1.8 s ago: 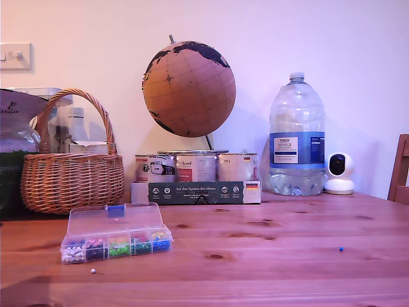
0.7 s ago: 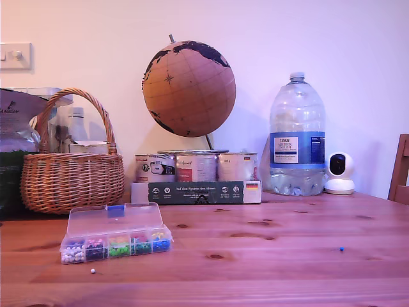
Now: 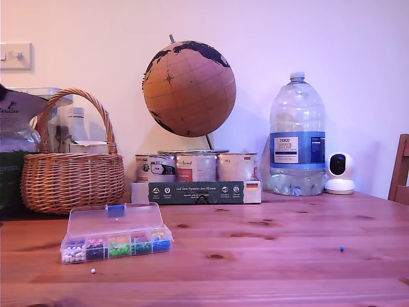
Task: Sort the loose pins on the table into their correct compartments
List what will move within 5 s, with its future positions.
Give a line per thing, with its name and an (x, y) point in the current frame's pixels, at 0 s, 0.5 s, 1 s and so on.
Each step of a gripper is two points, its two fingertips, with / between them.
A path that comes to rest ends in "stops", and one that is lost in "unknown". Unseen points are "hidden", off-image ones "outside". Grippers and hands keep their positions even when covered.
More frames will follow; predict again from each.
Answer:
robot's left gripper: (2, 104)/(2, 104) (39, 124)/(39, 124) (60, 151)/(60, 151) (67, 191)/(67, 191) (81, 199)/(81, 199) (88, 219)/(88, 219) (85, 234)/(85, 235) (90, 249)/(86, 252) (100, 239)/(95, 242) (105, 248)/(99, 252) (100, 252)/(94, 255)
robot's right gripper: outside outside (394, 103)/(394, 103) (386, 159)/(386, 159) (378, 178)/(378, 178) (373, 174)/(374, 174) stops

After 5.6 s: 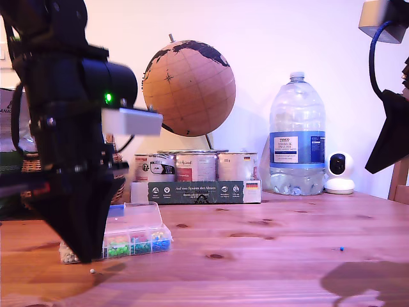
robot's left gripper: (95, 261)/(89, 264) (96, 269)/(90, 273) (96, 272)/(90, 275) (93, 273)/(92, 274) (91, 273)/(91, 274) (96, 234)/(95, 235) (66, 228)/(65, 228) (75, 224)/(74, 225) (81, 228)/(81, 228) (75, 232)/(74, 232) (74, 234)/(74, 234)

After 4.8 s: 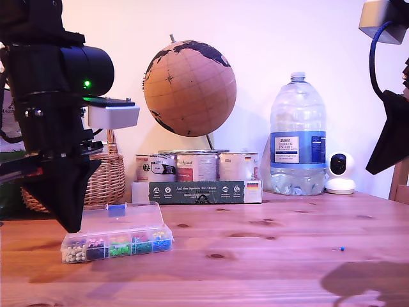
robot's left gripper: (75, 232)/(74, 233) (74, 234)/(73, 236) (74, 235)/(74, 235) (113, 167)/(113, 167) (166, 111)/(166, 111) (201, 119)/(201, 119) (200, 121)/(200, 121) (194, 146)/(194, 146) (193, 159)/(193, 159) (196, 163)/(196, 163) (196, 163)/(196, 163)
robot's right gripper: (373, 173)/(373, 173) (373, 174)/(373, 174) (372, 172)/(373, 172) (361, 148)/(362, 148) (359, 146)/(360, 146) (348, 144)/(348, 144) (348, 185)/(348, 185) (336, 184)/(335, 183) (342, 212)/(341, 211) (348, 230)/(346, 227) (346, 250)/(343, 246)

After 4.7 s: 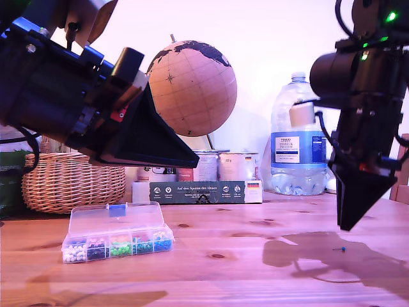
robot's left gripper: (196, 163)/(196, 163) (196, 163)/(196, 163) (196, 163)/(196, 163) (196, 163)/(196, 163) (196, 163)/(196, 163) (196, 163)/(196, 163) (196, 163)/(196, 163) (173, 197)/(173, 197) (112, 218)/(112, 218) (82, 228)/(82, 228) (92, 211)/(92, 210)
robot's right gripper: (348, 232)/(346, 229) (348, 250)/(345, 246) (348, 250)/(345, 247) (350, 255)/(347, 252) (350, 254)/(350, 254) (352, 256)/(351, 255) (336, 231)/(336, 231) (299, 210)/(299, 210) (244, 196)/(245, 196) (185, 177)/(185, 177) (174, 175)/(174, 174)

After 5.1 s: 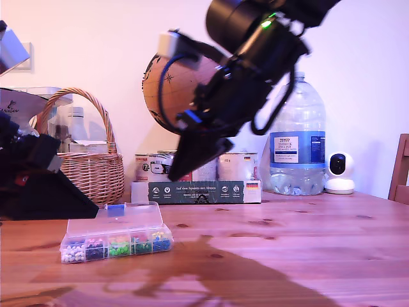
robot's left gripper: (94, 214)/(94, 214) (93, 212)/(93, 212) (94, 213)/(94, 213) (95, 213)/(95, 213) (94, 215)/(94, 215) (94, 215)/(94, 215) (94, 215)/(94, 215) (94, 215)/(94, 215) (94, 215)/(94, 215) (96, 213)/(96, 213) (110, 164)/(111, 164)
robot's right gripper: (170, 180)/(171, 180) (160, 195)/(161, 194) (153, 210)/(153, 210) (160, 233)/(160, 233) (159, 231)/(159, 230) (155, 217)/(155, 216) (159, 221)/(160, 221) (163, 230)/(163, 229) (162, 227)/(163, 226) (163, 227)/(163, 227) (177, 152)/(177, 152)

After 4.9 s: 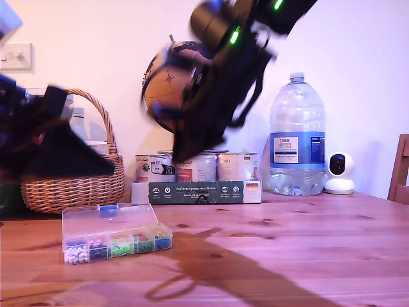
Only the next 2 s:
robot's left gripper: (111, 174)/(111, 174) (92, 148)/(93, 148) (52, 148)/(52, 148) (82, 149)/(82, 149) (70, 120)/(70, 120)
robot's right gripper: (173, 170)/(173, 170) (222, 141)/(222, 141) (312, 120)/(313, 120) (352, 98)/(353, 99) (376, 68)/(377, 69)

